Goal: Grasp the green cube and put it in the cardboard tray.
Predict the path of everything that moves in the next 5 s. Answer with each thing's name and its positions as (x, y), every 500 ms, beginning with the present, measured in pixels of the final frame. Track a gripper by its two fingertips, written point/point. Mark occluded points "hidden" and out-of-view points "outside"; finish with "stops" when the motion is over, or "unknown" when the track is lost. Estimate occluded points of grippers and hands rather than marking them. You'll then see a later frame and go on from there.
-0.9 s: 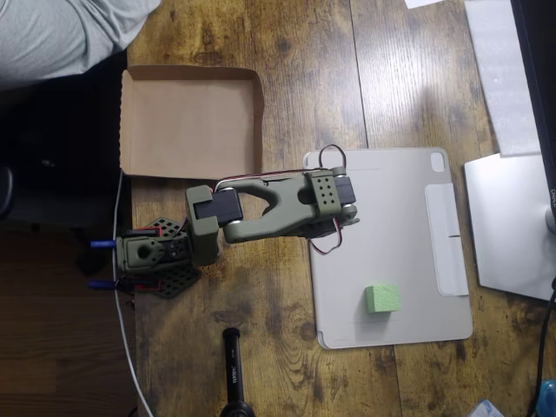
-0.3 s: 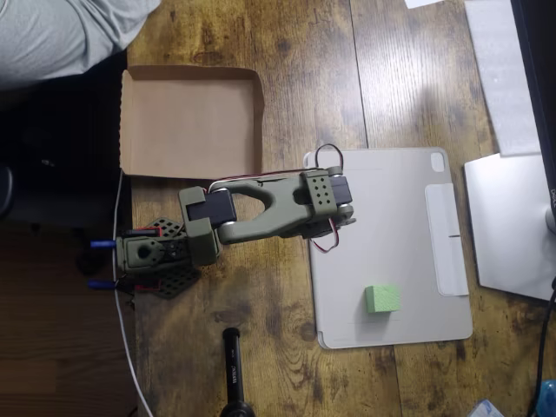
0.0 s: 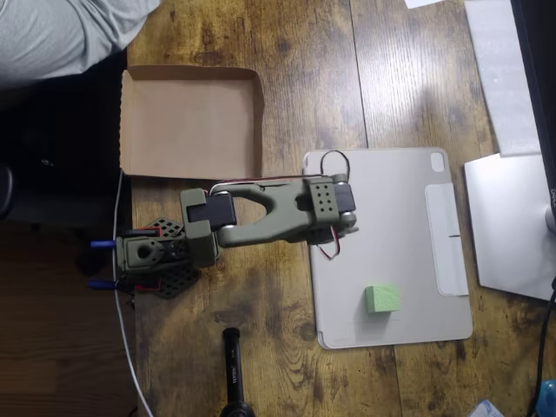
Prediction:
green cube: (382, 299) (382, 299) (382, 299) (382, 299) (382, 299) hidden (382, 299) (377, 298) hidden hidden (244, 150)
gripper: (255, 240)/(259, 240) (301, 260)/(310, 262) (344, 289)/(367, 288) (339, 291)/(366, 292) (340, 287)/(377, 287) (341, 303)/(381, 303) (346, 300)/(385, 299) (348, 297)/(362, 296) (346, 282)/(358, 281) (297, 195)/(310, 189) (231, 166)/(239, 157)

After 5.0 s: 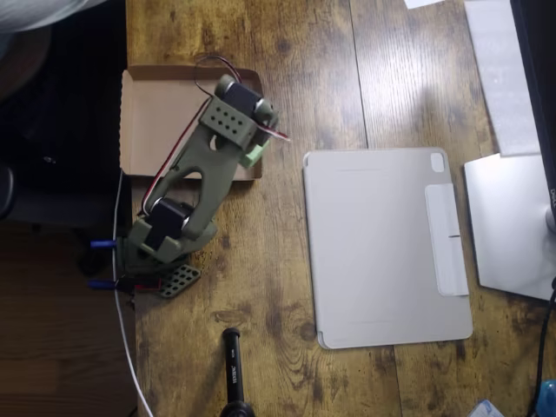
green cube: (244, 150) (233, 147) hidden (215, 153) stops
gripper: (231, 166)/(239, 157) (219, 164)/(227, 154) (218, 166)/(230, 149) (228, 174)/(242, 158) (264, 222)/(276, 218) (250, 237)/(259, 236) (247, 243)/(255, 242) (245, 242)/(245, 242) stops

